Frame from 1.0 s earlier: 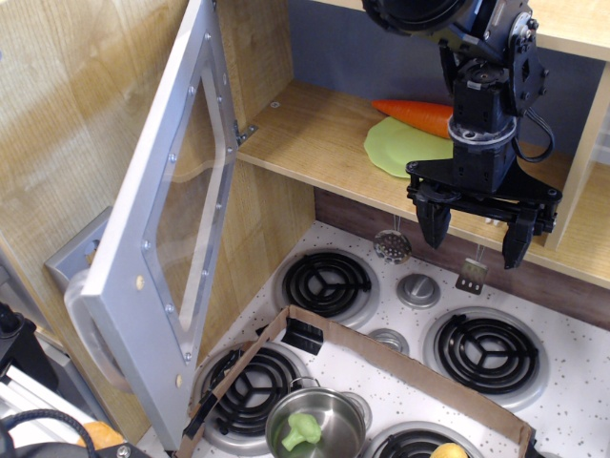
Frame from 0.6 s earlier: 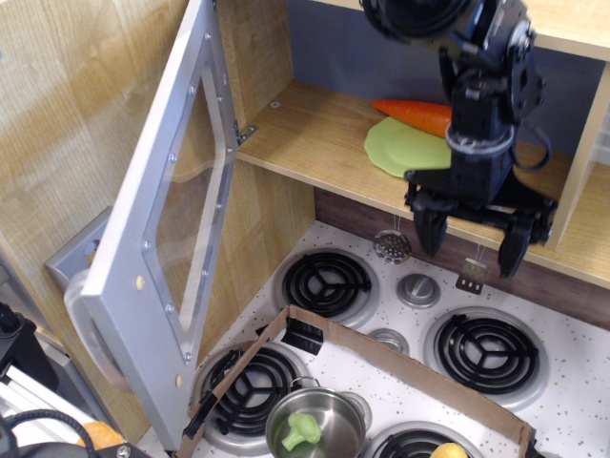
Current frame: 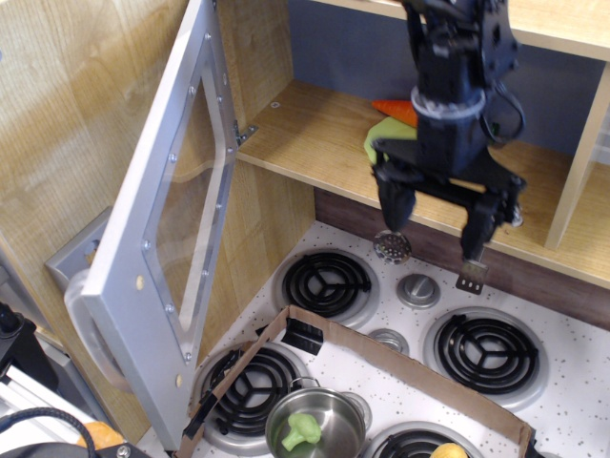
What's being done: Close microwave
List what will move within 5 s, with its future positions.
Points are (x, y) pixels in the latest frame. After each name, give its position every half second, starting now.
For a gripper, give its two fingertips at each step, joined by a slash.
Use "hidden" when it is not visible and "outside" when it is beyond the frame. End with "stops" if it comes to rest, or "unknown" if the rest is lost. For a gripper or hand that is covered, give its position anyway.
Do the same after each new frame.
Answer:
grey microwave door: (167, 215) (167, 215) (167, 215) (167, 215) (167, 215) (167, 215) (167, 215) (182, 220) (242, 218) (292, 190) (342, 161)
black robot gripper: (396, 232)/(471, 259) (333, 176)/(402, 213) (261, 123)/(321, 168) (188, 77)/(243, 130) (126, 82)/(169, 141) (86, 88)/(118, 148) (67, 93)/(99, 153) (79, 139)/(113, 197) (146, 162)/(193, 212) (215, 156)/(262, 203) (284, 150)/(332, 195)

